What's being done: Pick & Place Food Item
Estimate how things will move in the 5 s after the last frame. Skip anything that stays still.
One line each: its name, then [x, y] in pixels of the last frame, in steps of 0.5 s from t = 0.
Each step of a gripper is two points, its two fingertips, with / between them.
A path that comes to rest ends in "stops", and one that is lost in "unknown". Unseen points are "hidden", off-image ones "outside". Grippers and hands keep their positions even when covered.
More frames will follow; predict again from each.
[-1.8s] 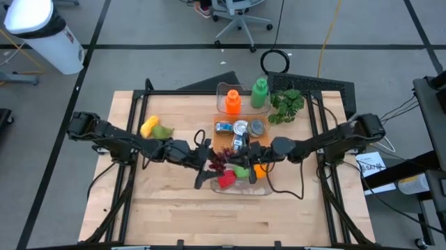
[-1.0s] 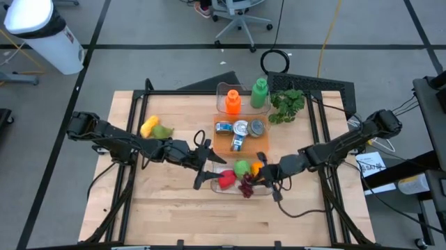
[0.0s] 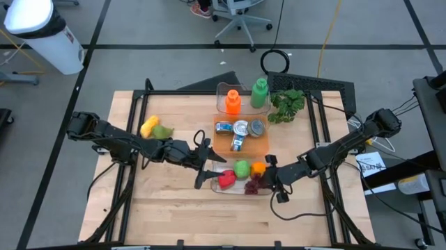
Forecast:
green pear: [162, 132] [162, 132] [162, 132] [162, 132] hidden [182, 137] [184, 135] [184, 135] [185, 135] [186, 134] [192, 135]
robot's left gripper: [227, 162]/[225, 174] [206, 143]/[209, 152] [151, 128]/[161, 130] [150, 130]/[162, 133] [150, 132]/[163, 134] [171, 136]/[181, 142] [182, 127]/[186, 139] [182, 127]/[185, 140] [182, 126]/[184, 141] [180, 129]/[183, 143] [183, 131]/[187, 142]
robot's right gripper: [260, 188]/[259, 182] [264, 190]/[260, 176] stops

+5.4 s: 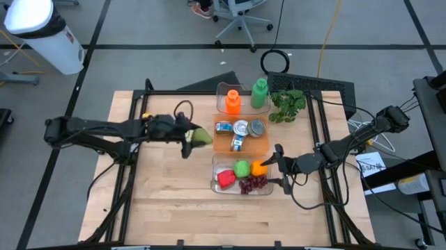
green pear: [201, 137] [219, 153] [225, 158] [228, 159] [230, 160] [230, 160] [233, 168] [237, 176] [240, 183] [238, 182] [236, 181]
red bell pepper: [226, 178] [226, 178] [226, 178] [226, 178] [226, 178] [226, 178] [226, 178] [226, 178] [226, 178] [224, 174] [222, 170]
robot's left gripper: [202, 128]/[205, 141] [221, 145]/[220, 160] [232, 152]/[231, 167] [232, 152]/[231, 168] [232, 152]/[231, 167] [232, 152]/[231, 167] [232, 151]/[231, 167] [226, 146]/[225, 164] [226, 143]/[226, 161] stops
robot's right gripper: [262, 181]/[260, 167] [248, 171]/[247, 157] [239, 172]/[237, 159] [238, 169]/[238, 164] [240, 171]/[238, 165] [239, 169]/[239, 167] [238, 169]/[238, 169] [246, 179]/[246, 179] [243, 185]/[243, 185] stops

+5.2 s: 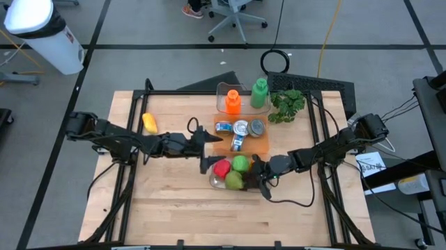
yellow mango: [149, 123] [149, 123] hidden hidden [154, 117] [170, 127] [196, 142] [218, 157] [228, 162] [229, 162] [236, 163]
robot's left gripper: [223, 141]/[226, 157] [192, 125]/[202, 136] [143, 125]/[159, 125] [138, 128]/[153, 127] [146, 124]/[159, 125] [164, 125]/[171, 126] [201, 139]/[204, 146] [214, 157]/[215, 166] [225, 162]/[225, 171] [226, 161]/[225, 171] [212, 153]/[210, 165]
robot's right gripper: [242, 186]/[241, 179] [244, 188]/[241, 173] [246, 188]/[242, 172] [245, 188]/[241, 172] [245, 188]/[241, 173] [247, 186]/[243, 171] [243, 170]/[243, 154] [233, 160]/[233, 147] [232, 172]/[230, 155] [230, 166]/[230, 157] [237, 169]/[236, 159]

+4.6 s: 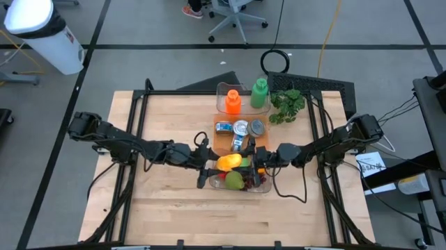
green pear: [235, 181] [235, 181] [239, 185] [240, 188] stops
yellow mango: [229, 162] [237, 163] [242, 169] [247, 176] stops
robot's left gripper: [226, 161]/[225, 171] [209, 151]/[207, 164] [212, 148]/[212, 159] [212, 148]/[213, 159] [195, 140]/[194, 153] [178, 137]/[178, 149] [172, 131]/[173, 142] [175, 134]/[176, 144] stops
robot's right gripper: [231, 166]/[230, 157] [238, 167]/[239, 158] [240, 174]/[241, 165] [246, 185]/[245, 167] [272, 177]/[268, 156] [295, 163]/[291, 144] [293, 164]/[289, 144] [287, 168]/[283, 149] [288, 177]/[282, 158] stops

